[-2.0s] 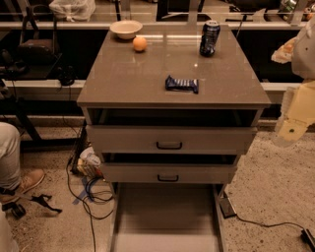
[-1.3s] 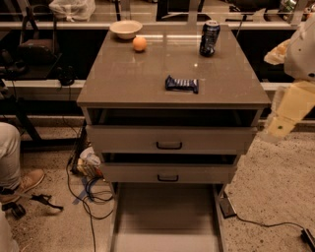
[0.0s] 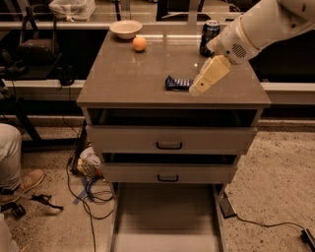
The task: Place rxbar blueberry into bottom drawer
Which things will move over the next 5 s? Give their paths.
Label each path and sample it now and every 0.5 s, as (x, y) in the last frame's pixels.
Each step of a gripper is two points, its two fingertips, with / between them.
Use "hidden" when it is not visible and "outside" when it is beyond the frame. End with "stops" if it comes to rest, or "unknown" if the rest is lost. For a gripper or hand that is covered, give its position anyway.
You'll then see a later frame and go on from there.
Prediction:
dark blue rxbar blueberry bar: (182, 85) (182, 85) (182, 85) (182, 85) (182, 85) (183, 84) (188, 83) (198, 83) (203, 95) (204, 111) (204, 147)
robot gripper with yellow fingers: (193, 93)/(207, 46) (191, 91)/(208, 50) (186, 90)/(203, 57) (181, 90)/(196, 63) (176, 89)/(187, 68) (174, 86)/(181, 72) (178, 80)/(180, 74) (190, 77)/(191, 72) (196, 88)/(197, 84) (196, 103)/(198, 99) (195, 140)/(197, 136)

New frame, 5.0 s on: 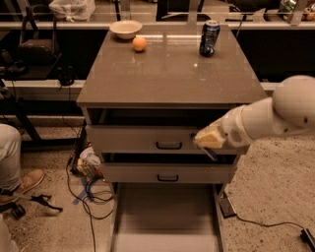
dark blue rxbar blueberry bar: (204, 147) (195, 184) (195, 188) (178, 212) (162, 223) (149, 231) (137, 241) (136, 243) (135, 237) (134, 228) (133, 218)
robot gripper with yellow fingers: (195, 140)/(197, 136) (187, 177)/(189, 173) (187, 180)/(188, 177) (172, 204)/(173, 201) (157, 218)/(158, 214) (144, 226)/(145, 223) (134, 237)/(135, 233) (134, 239)/(135, 236) (133, 233)/(134, 229) (132, 222)/(133, 219) (131, 212)/(132, 209)

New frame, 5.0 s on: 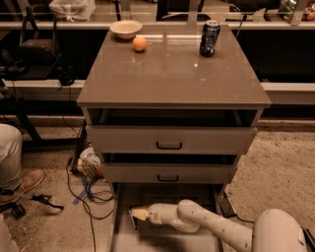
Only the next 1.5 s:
robot gripper with yellow fingers: (131, 212)/(132, 209) (129, 208)/(133, 204) (125, 208)/(138, 199) (129, 209)/(147, 198)

